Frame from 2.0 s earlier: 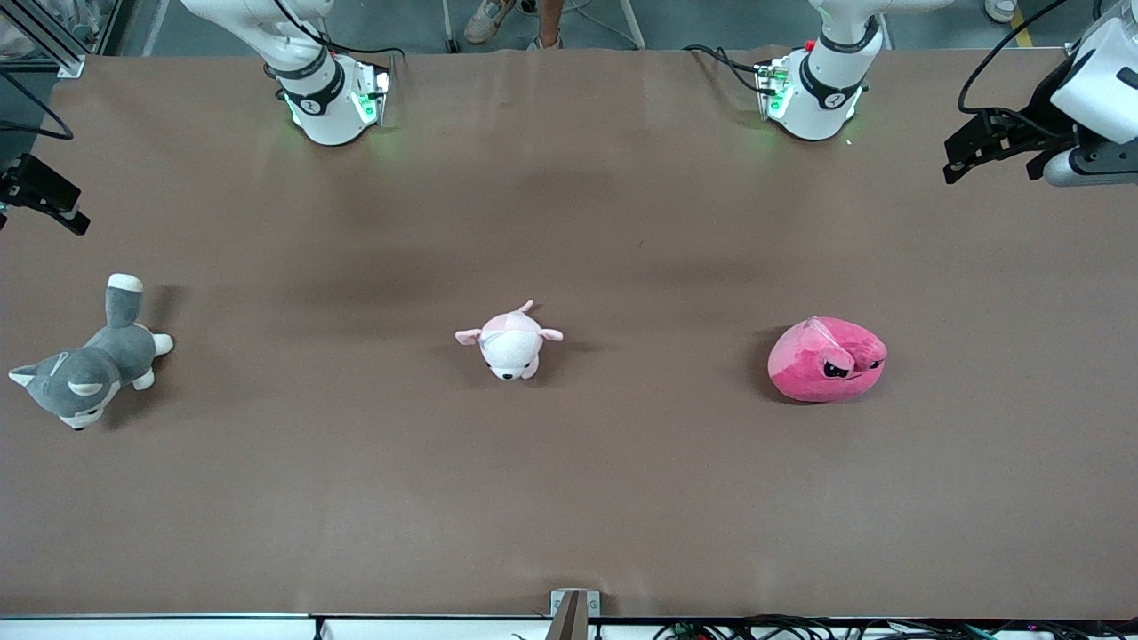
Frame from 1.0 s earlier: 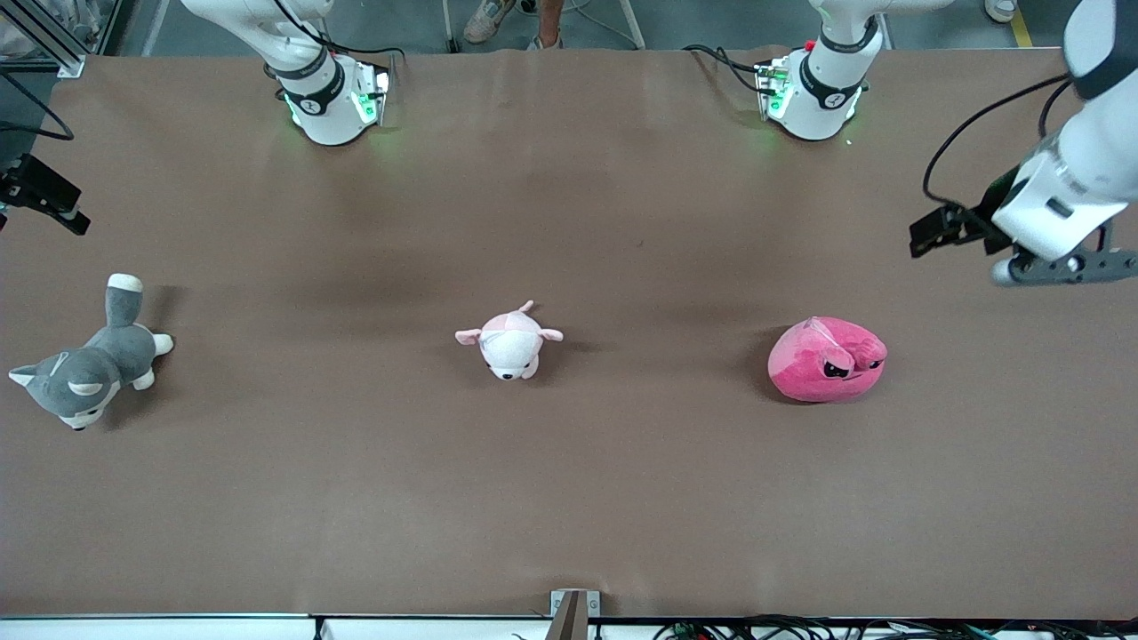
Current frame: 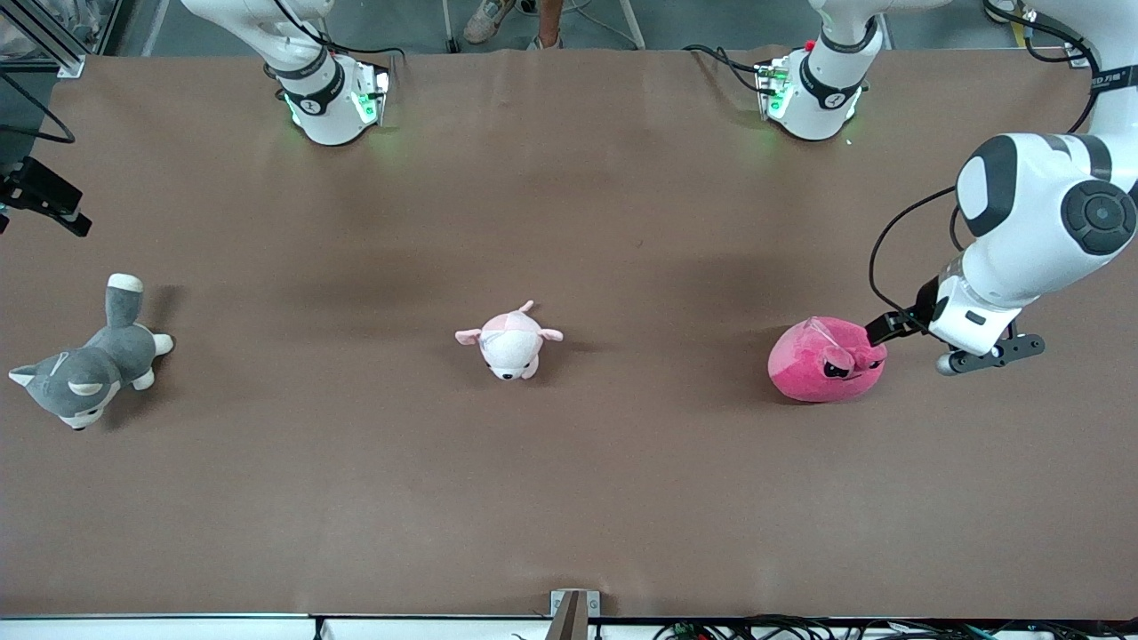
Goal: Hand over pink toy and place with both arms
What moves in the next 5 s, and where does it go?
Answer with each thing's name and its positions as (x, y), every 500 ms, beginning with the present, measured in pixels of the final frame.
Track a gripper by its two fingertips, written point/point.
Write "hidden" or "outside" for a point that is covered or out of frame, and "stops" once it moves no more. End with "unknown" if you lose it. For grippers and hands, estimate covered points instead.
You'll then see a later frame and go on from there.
bright pink round plush toy: (827, 359) (827, 359) (827, 359) (827, 359) (815, 365) (757, 362) (644, 319) (534, 288) (459, 269) (439, 256) (438, 251)
robot's left gripper: (874, 341)/(921, 329) (863, 353)/(905, 341) (865, 353)/(895, 344) (872, 350)/(881, 348) (859, 353)/(864, 352) (776, 331)/(781, 330) (654, 275)/(660, 275) (535, 245)/(542, 245) (451, 213)/(457, 212) (427, 201)/(433, 201) (427, 202)/(433, 202)
robot's right gripper: (7, 228)/(84, 231) (7, 228)/(85, 231) (7, 228)/(85, 231) (7, 228)/(85, 231) (8, 228)/(85, 231) (27, 211)/(106, 210) (31, 177)/(112, 174) (34, 160)/(117, 153) (128, 194)/(192, 178) (212, 230)/(255, 213) (276, 235)/(302, 220)

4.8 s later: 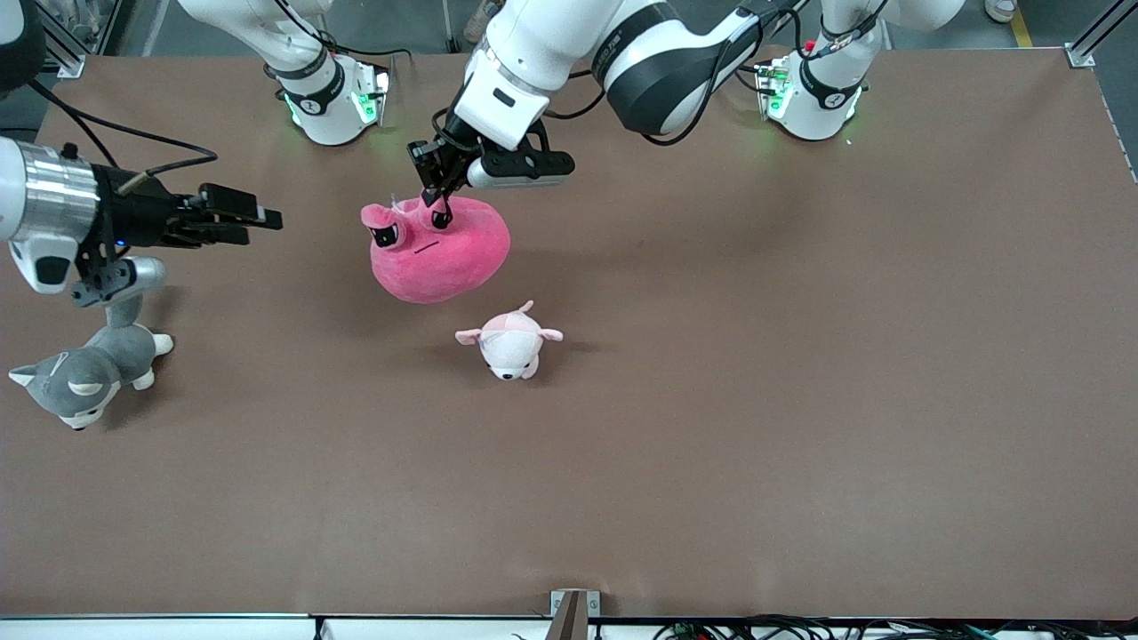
bright pink round plush toy: (437, 251) (439, 252) (439, 254) (438, 258) (439, 258) (439, 258) (439, 259) (435, 263) (420, 266) (323, 278) (272, 298)
robot's left gripper: (427, 202)/(433, 201) (428, 204)/(434, 203) (431, 212)/(437, 211) (430, 212)/(435, 211) (430, 212)/(435, 211) (430, 213)/(436, 212) (430, 214)/(436, 213) (431, 214)/(436, 214) (430, 217)/(477, 209) (651, 282)/(707, 249) (835, 293)/(899, 260)
robot's right gripper: (251, 235)/(282, 221) (302, 227)/(328, 209) (336, 223)/(362, 203) (354, 232)/(381, 213) (366, 231)/(393, 211) (374, 235)/(402, 216) (388, 230)/(400, 222) (390, 229)/(394, 226) (387, 229)/(391, 226) (286, 246)/(290, 243) (227, 254)/(231, 252)

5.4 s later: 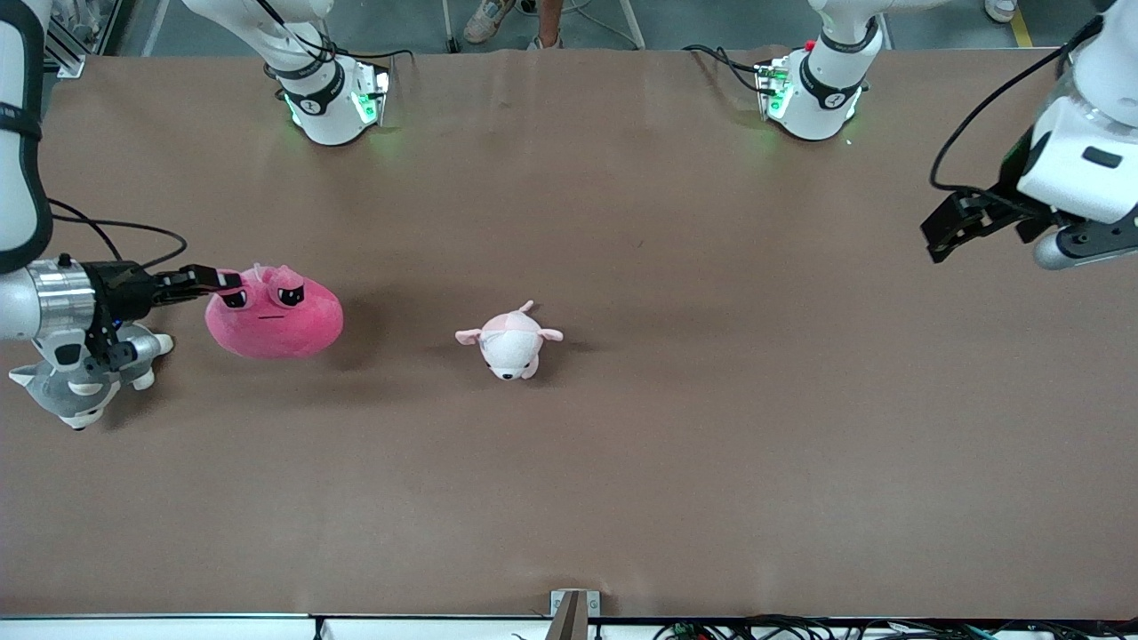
bright pink round plush toy: (274, 313) (283, 327) (290, 335) (293, 338) (293, 346) (298, 348) (305, 349) (309, 351) (309, 354) (306, 358) (301, 361)
robot's left gripper: (937, 255)/(1019, 236) (980, 213)/(1061, 202) (968, 212)/(1047, 202) (974, 211)/(1055, 202) (976, 214)/(1057, 205) (971, 214)/(1052, 205) (971, 214)/(1052, 205) (967, 213)/(1048, 205) (958, 214)/(1039, 207) (949, 212)/(1030, 207) (949, 213)/(1030, 207)
robot's right gripper: (236, 281)/(239, 279) (246, 303)/(249, 301) (254, 310)/(257, 309) (256, 314)/(259, 312) (255, 323)/(258, 322) (267, 326)/(269, 325) (267, 327)/(269, 325) (271, 328)/(273, 326) (271, 336)/(273, 335) (257, 345)/(273, 336) (234, 355)/(259, 340)

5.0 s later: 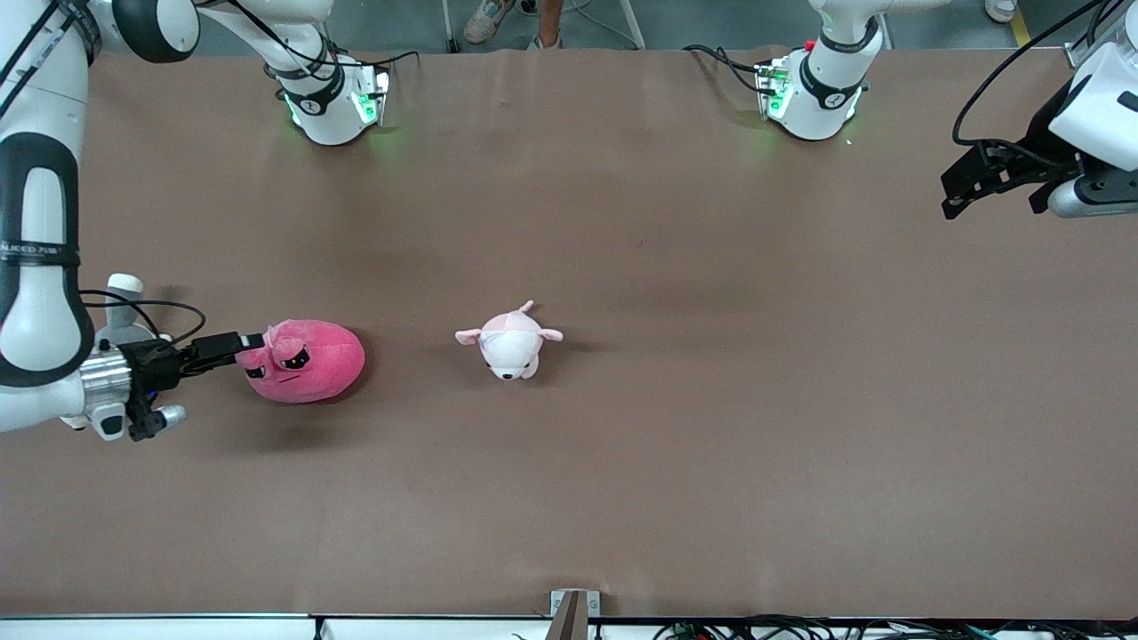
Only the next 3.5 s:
robot's right gripper: (237, 354)/(261, 340) (171, 348)/(208, 333) (80, 315)/(133, 301) (4, 276)/(75, 267) (14, 278)/(92, 269) outside/(57, 272) outside/(67, 252) outside/(66, 253)

